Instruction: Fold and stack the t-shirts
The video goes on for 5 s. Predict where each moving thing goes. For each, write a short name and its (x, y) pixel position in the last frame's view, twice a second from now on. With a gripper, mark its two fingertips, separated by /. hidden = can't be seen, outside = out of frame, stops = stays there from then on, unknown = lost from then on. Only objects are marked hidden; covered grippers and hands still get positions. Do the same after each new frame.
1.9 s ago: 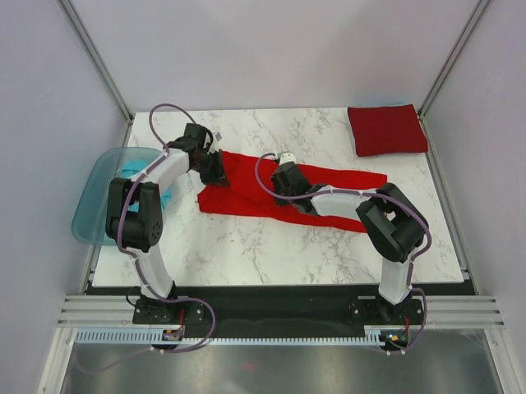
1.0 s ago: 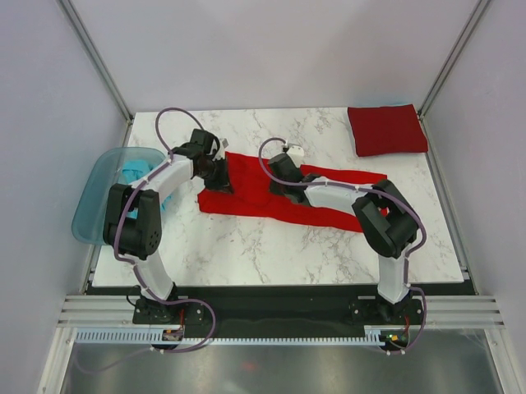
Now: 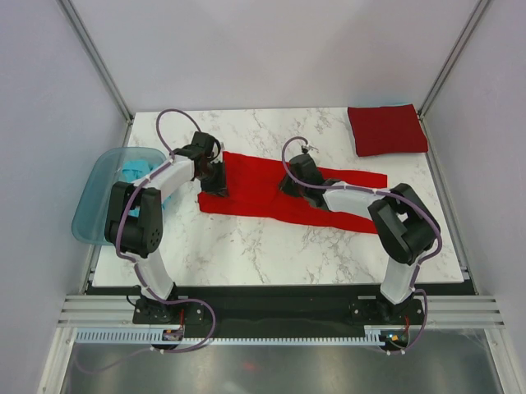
robot's left gripper: (225, 195)/(228, 195) (228, 177)/(233, 176) (227, 196)/(235, 195) (231, 193)/(232, 193) (230, 189)/(232, 189) (230, 189)/(232, 189) (230, 189)/(232, 189) (230, 189)/(231, 189) (229, 189)/(231, 189) (227, 191)/(229, 190) (223, 199)/(229, 198)
robot's right gripper: (279, 185)/(282, 186) (269, 196)/(275, 198) (269, 204)/(273, 206) (272, 203)/(272, 203) (271, 199)/(272, 200) (269, 198)/(272, 199) (269, 201)/(273, 202) (272, 200)/(272, 200) (272, 198)/(272, 198) (272, 197)/(272, 197) (274, 204)/(275, 204)

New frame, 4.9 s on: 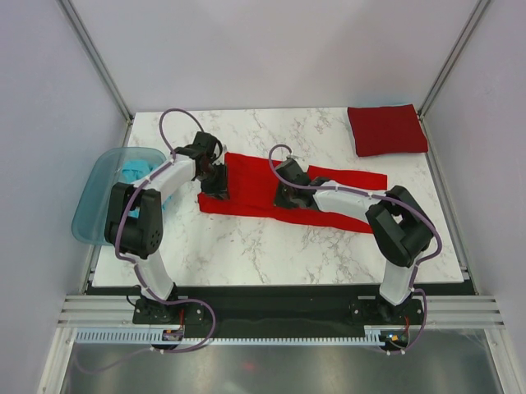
bright red t-shirt: (288, 193) (288, 193) (289, 191) (292, 186) (294, 180) (293, 178) (283, 193) (272, 207) (270, 203) (262, 185) (261, 184)
robot's left gripper: (224, 198)/(229, 198) (233, 180)/(238, 180) (235, 178)/(240, 178) (244, 145)/(251, 144) (262, 140)/(264, 140) (303, 196)/(303, 196) (282, 211)/(282, 211) (236, 205)/(240, 205) (225, 176)/(229, 175) (230, 146)/(236, 144) (226, 163)/(233, 162)
robot's right gripper: (274, 203)/(275, 203) (265, 190)/(267, 190) (272, 199)/(276, 199) (278, 175)/(284, 176) (300, 172)/(306, 173) (320, 179)/(324, 180) (321, 184)/(327, 185) (291, 168)/(300, 167) (267, 154)/(275, 152) (282, 146)/(291, 145) (301, 182)/(310, 183)

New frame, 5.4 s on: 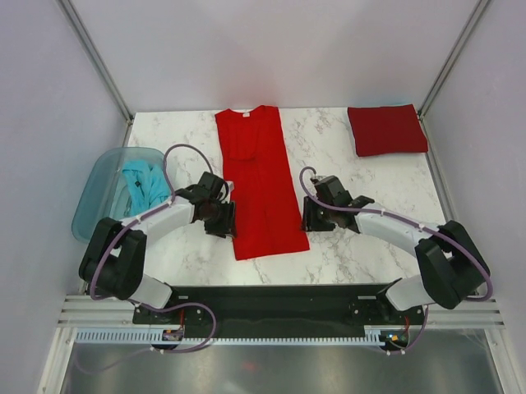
bright red t-shirt: (261, 184) (260, 189) (259, 194) stops
robot's left gripper: (226, 235)/(236, 235) (227, 244)/(237, 245) (221, 243)/(225, 243) (232, 247)/(232, 247) (225, 261)/(225, 261) (227, 249)/(230, 248) (254, 247)/(257, 247) (243, 258)/(245, 258) (240, 253)/(245, 253) (256, 236)/(264, 236) (259, 235)/(267, 235)
robot's right gripper: (301, 229)/(311, 228) (303, 246)/(306, 246) (294, 267)/(297, 267) (295, 261)/(300, 261) (295, 249)/(300, 249) (303, 222)/(310, 222) (291, 199)/(297, 199) (278, 248)/(283, 247) (284, 256)/(289, 256) (290, 230)/(296, 229) (293, 174)/(300, 174)

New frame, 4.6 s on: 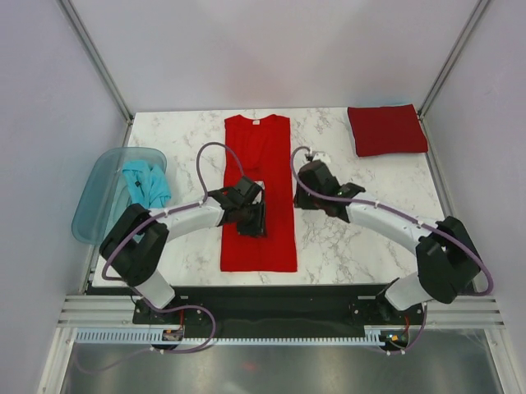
robot's left gripper: (258, 235)/(266, 235) (260, 235)/(266, 235) (258, 237)/(258, 237) (254, 237)/(257, 238) (250, 225)/(257, 225) (219, 248)/(226, 246) (213, 259)/(221, 256) (214, 265)/(222, 262) (221, 268)/(221, 268) (224, 271)/(224, 271) (228, 270)/(228, 270)
robot's right gripper: (294, 200)/(302, 200) (293, 175)/(298, 175) (291, 170)/(291, 170) (289, 170)/(292, 170) (294, 220)/(302, 220) (290, 259)/(299, 259) (289, 267)/(296, 268) (296, 267)/(296, 267) (301, 268)/(301, 268) (303, 269)/(303, 269) (306, 269)/(306, 269)

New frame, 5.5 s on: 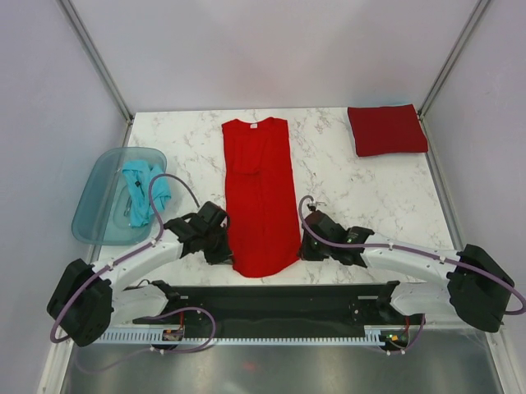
bright red t-shirt: (260, 197) (260, 186) (259, 177) (259, 170) (259, 167) (258, 165) stops
robot's left gripper: (234, 261)/(234, 261) (228, 237)/(228, 237) (230, 203)/(230, 203) (227, 177)/(227, 177) (225, 166)/(225, 166) (223, 160)/(226, 159) (228, 163)/(230, 162) (225, 168)/(235, 167) (224, 163)/(233, 164) (228, 161)/(231, 161) (226, 162)/(227, 163)
robot's right gripper: (299, 254)/(299, 254) (300, 231)/(300, 231) (290, 196)/(290, 196) (292, 170)/(292, 170) (292, 160)/(292, 160) (288, 156)/(290, 156) (289, 156)/(290, 156) (292, 157)/(297, 156) (287, 156)/(291, 154) (284, 158)/(288, 156) (288, 155)/(288, 155)

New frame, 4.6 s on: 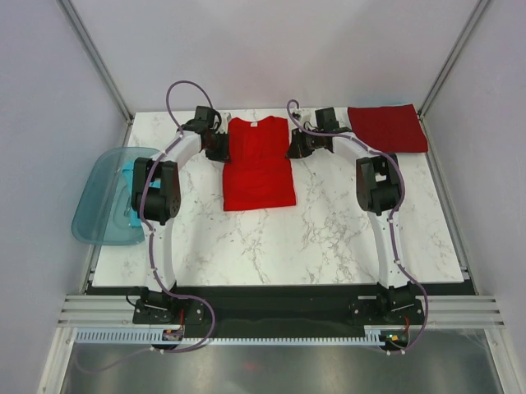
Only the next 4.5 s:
robot's left gripper: (228, 161)/(230, 161) (225, 162)/(227, 162) (218, 158)/(226, 157) (224, 203)/(228, 201) (223, 210)/(227, 209) (231, 197)/(231, 197) (226, 201)/(229, 200) (227, 204)/(229, 203) (224, 207)/(226, 206) (237, 197)/(239, 197)
robot's right gripper: (286, 157)/(287, 157) (289, 155)/(289, 155) (292, 149)/(297, 148) (269, 180)/(273, 179) (279, 191)/(284, 190) (279, 187)/(284, 186) (281, 190)/(286, 189) (286, 189)/(291, 188) (289, 193)/(294, 193) (277, 191)/(277, 191)

